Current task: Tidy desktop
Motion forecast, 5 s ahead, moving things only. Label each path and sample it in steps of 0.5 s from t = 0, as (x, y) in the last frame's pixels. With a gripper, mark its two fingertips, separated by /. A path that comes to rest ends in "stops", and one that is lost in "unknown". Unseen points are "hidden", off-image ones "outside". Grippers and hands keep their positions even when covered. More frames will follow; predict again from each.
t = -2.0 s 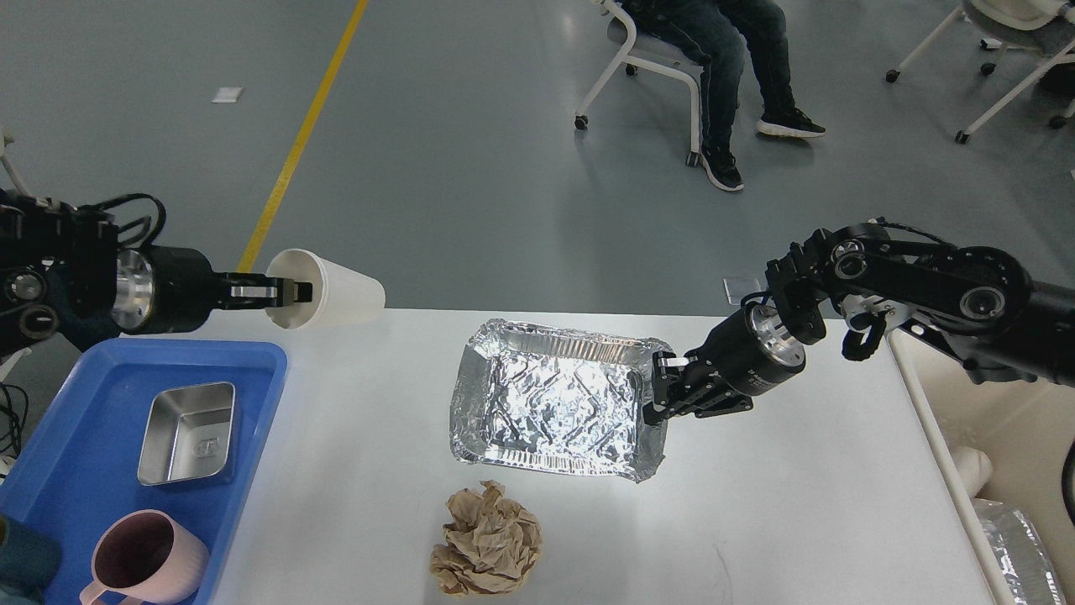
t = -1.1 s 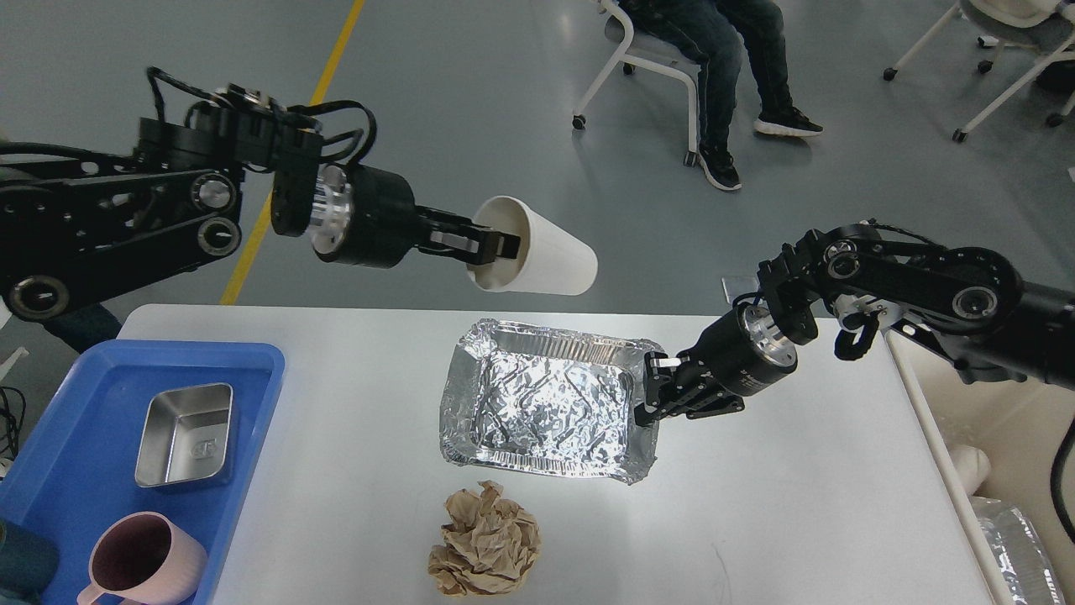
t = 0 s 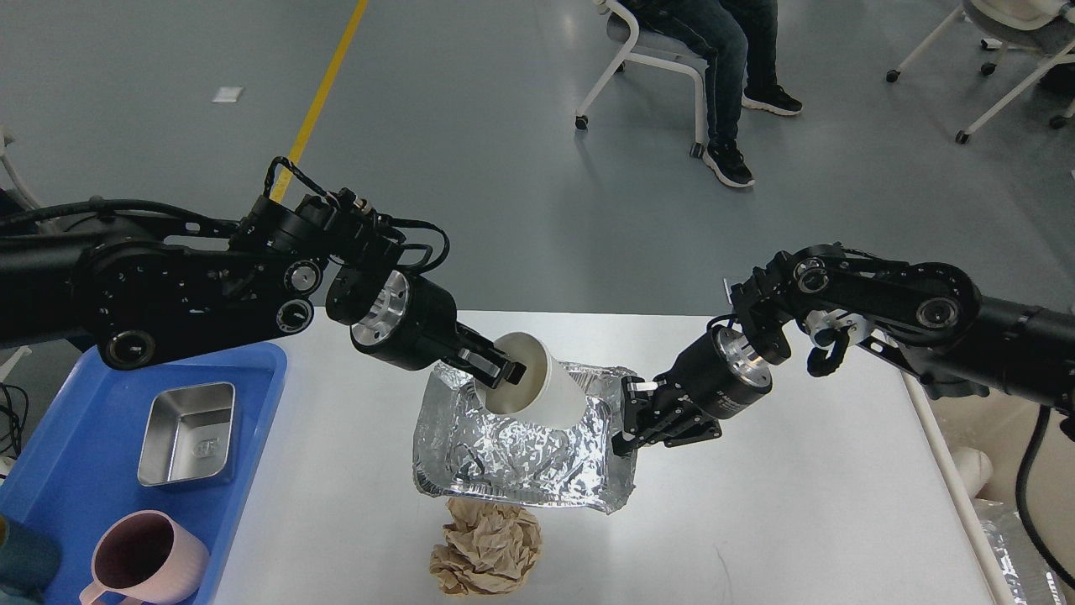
white paper cup: (529, 382) (542, 413) (559, 435) (583, 447) (601, 471) (589, 455) (591, 452) (596, 446) (593, 445) stops
robot's left gripper: (527, 369)/(521, 366) (545, 405)/(510, 382) (583, 398)/(546, 377) (598, 349)/(551, 329) (488, 251)/(441, 247) (294, 285)/(244, 292) (210, 328)/(163, 341) (198, 441)/(149, 452) (221, 446)/(172, 456) (411, 512)/(372, 488) (452, 541)/(417, 506)

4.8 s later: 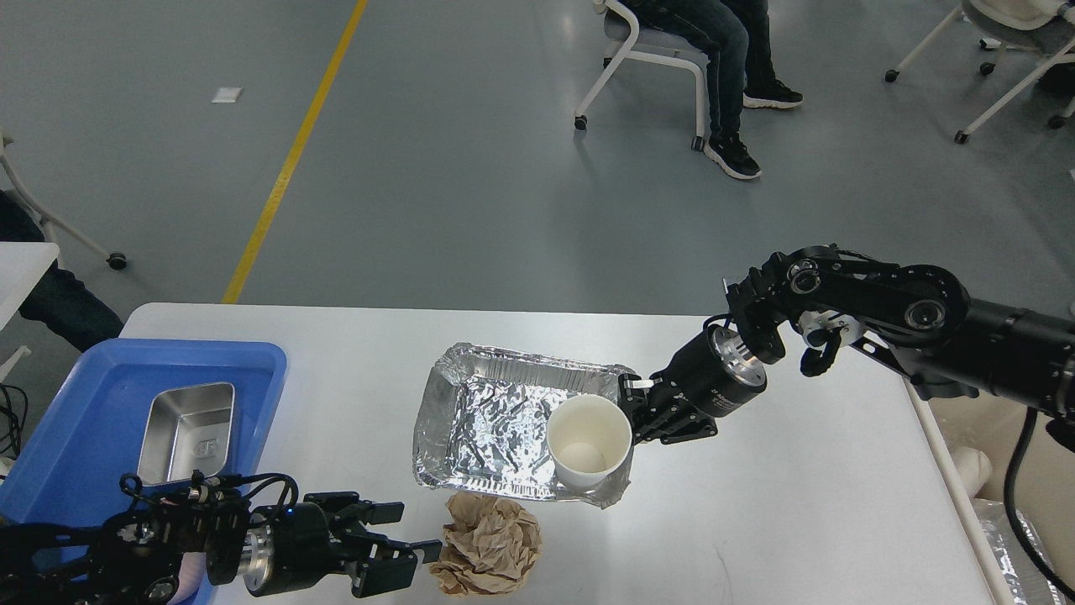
crumpled brown paper: (487, 539) (489, 539) (486, 535) (492, 544) (440, 543) (373, 585) (383, 590) stops
robot's left gripper: (444, 536)/(408, 502) (459, 538)/(455, 533) (459, 540)/(459, 540) (467, 549)/(467, 549) (409, 531)/(409, 531) (328, 523)/(328, 523) (329, 513)/(291, 459) (176, 387)/(116, 371) (184, 407)/(125, 397) (357, 536)/(317, 500) (377, 568)/(338, 529)

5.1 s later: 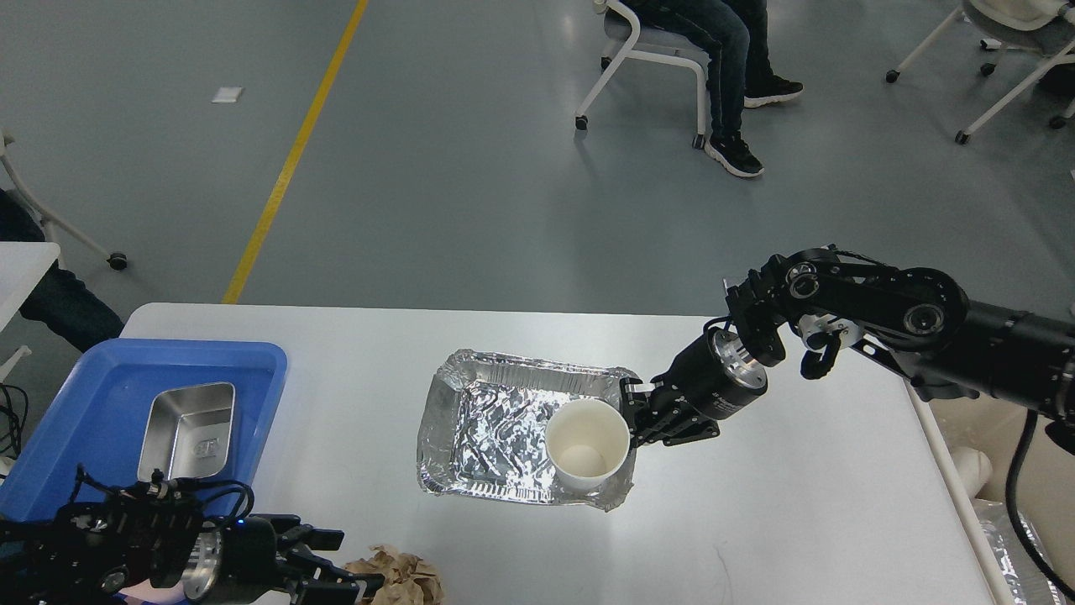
white paper cup: (586, 444) (586, 444) (585, 444) (585, 444) (582, 446) (580, 447) (571, 450) (574, 446) (574, 446) (589, 443) (655, 418)
aluminium foil tray: (527, 429) (526, 429) (524, 429) (525, 429) (524, 431) (523, 432) (513, 435) (513, 435) (515, 436) (533, 434) (609, 404)
crumpled brown paper: (391, 595) (412, 603) (413, 603) (356, 593) (270, 475) (248, 297) (350, 331) (453, 388) (474, 416) (503, 446) (577, 404)
robot's left gripper: (390, 572)/(351, 533) outside/(398, 582) (396, 596)/(396, 596) (356, 562)/(356, 562) (245, 460)/(245, 460) (236, 218)/(236, 218) (331, 264)/(331, 264) (471, 342)/(468, 340) (500, 373)/(458, 330) (433, 205)/(399, 213) (112, 144)/(175, 206)
robot's right gripper: (610, 449)/(610, 449) (608, 448)/(608, 448) (607, 448)/(607, 448) (607, 449)/(607, 449) (605, 450)/(605, 450) (606, 449)/(606, 449) (598, 451)/(598, 451) (597, 449)/(597, 449) (600, 448)/(600, 448) (602, 445)/(602, 445) (667, 434)/(667, 434)

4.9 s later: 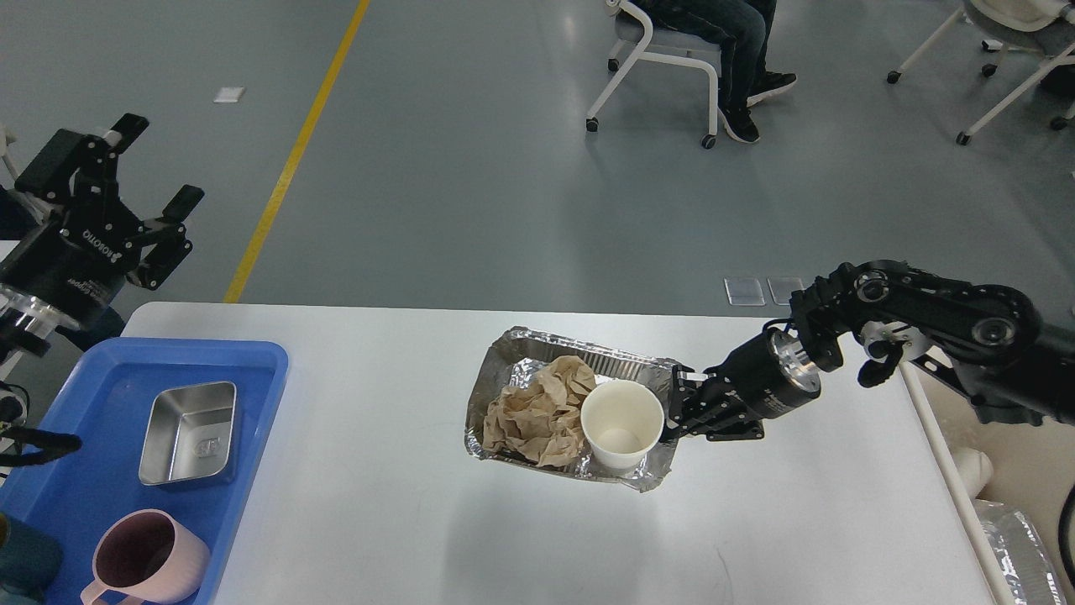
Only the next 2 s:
white paper cup: (621, 423) (800, 395) (979, 366) hidden hidden
aluminium foil tray: (573, 410) (766, 378) (959, 345) (1004, 431) (1011, 523)
crumpled brown paper: (539, 413) (741, 365) (942, 316) (1006, 425) (1023, 550)
robot's left gripper: (151, 110)/(200, 176) (120, 219)/(192, 266) (162, 247)/(232, 286) (174, 246)/(244, 285) (172, 242)/(242, 282)
robot's right gripper: (646, 437)/(646, 437) (808, 413)/(808, 413) (1002, 412)/(1002, 412) outside outside

